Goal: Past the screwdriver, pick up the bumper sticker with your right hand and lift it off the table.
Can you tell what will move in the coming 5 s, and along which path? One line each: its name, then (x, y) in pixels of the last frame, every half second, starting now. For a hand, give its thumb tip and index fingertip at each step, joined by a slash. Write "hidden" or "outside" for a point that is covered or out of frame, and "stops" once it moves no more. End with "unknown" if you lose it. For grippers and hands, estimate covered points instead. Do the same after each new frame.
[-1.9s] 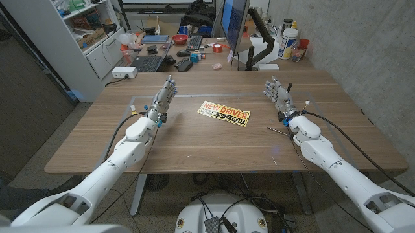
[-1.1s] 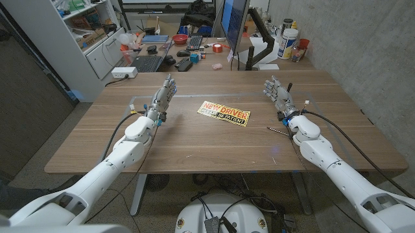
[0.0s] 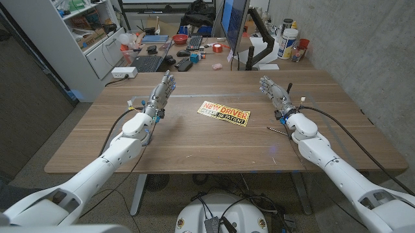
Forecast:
left robot hand: (171, 76)/(169, 71) (172, 76)/(169, 70) (172, 74)/(169, 69) (173, 74)/(170, 68) (174, 73)/(171, 67) (175, 72)/(173, 67) (177, 71)/(174, 66) (178, 70)/(175, 64) (179, 69)/(176, 63) (180, 68)/(178, 62) (182, 67)/(180, 61)
right robot hand: (261, 80)/(265, 76) (257, 82)/(257, 77) (254, 82)/(252, 76) (252, 82)/(250, 76) (248, 81)/(246, 76) (244, 82)/(243, 76) (240, 84)/(239, 76) (236, 86)/(235, 77) (233, 90)/(232, 80) (231, 94)/(230, 84) (229, 98)/(228, 87)

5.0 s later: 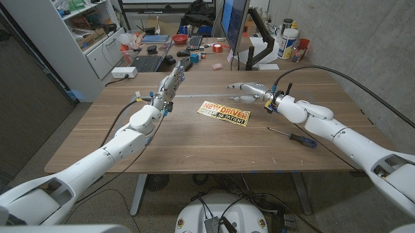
right robot hand: (229, 98)/(228, 87) (228, 101)/(224, 90) (228, 104)/(221, 93) (228, 107)/(217, 95) (227, 110)/(216, 97) (227, 112)/(214, 100) (226, 114)/(214, 102) (227, 115)/(215, 104) (228, 116)/(217, 106) (228, 116)/(219, 108) (231, 114)/(222, 109)

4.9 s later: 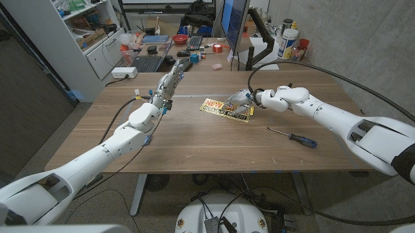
right robot hand: (231, 115)/(221, 109) (233, 114)/(223, 109) (234, 115)/(224, 109) (235, 115)/(225, 110) (236, 116)/(226, 111) (236, 117)/(227, 113) (237, 117)/(228, 114) (236, 115)/(229, 114) (235, 113)/(229, 111) (236, 111)/(229, 109) (236, 109)/(230, 106)

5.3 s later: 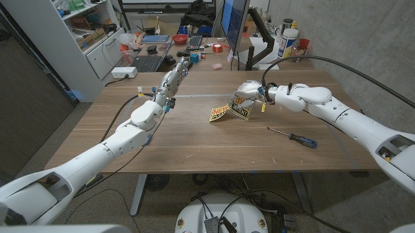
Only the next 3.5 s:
yellow NEW DRIVER bumper sticker: (232, 108) (232, 106) (232, 104) (231, 102) (231, 99) (230, 96) (231, 92) (231, 89)
right robot hand: (236, 107)/(230, 105) (235, 104)/(230, 102) (235, 103)/(228, 100) (234, 100)/(227, 98) (234, 97)/(227, 94) (234, 94)/(227, 91) (234, 90)/(227, 88) (233, 87)/(227, 85)

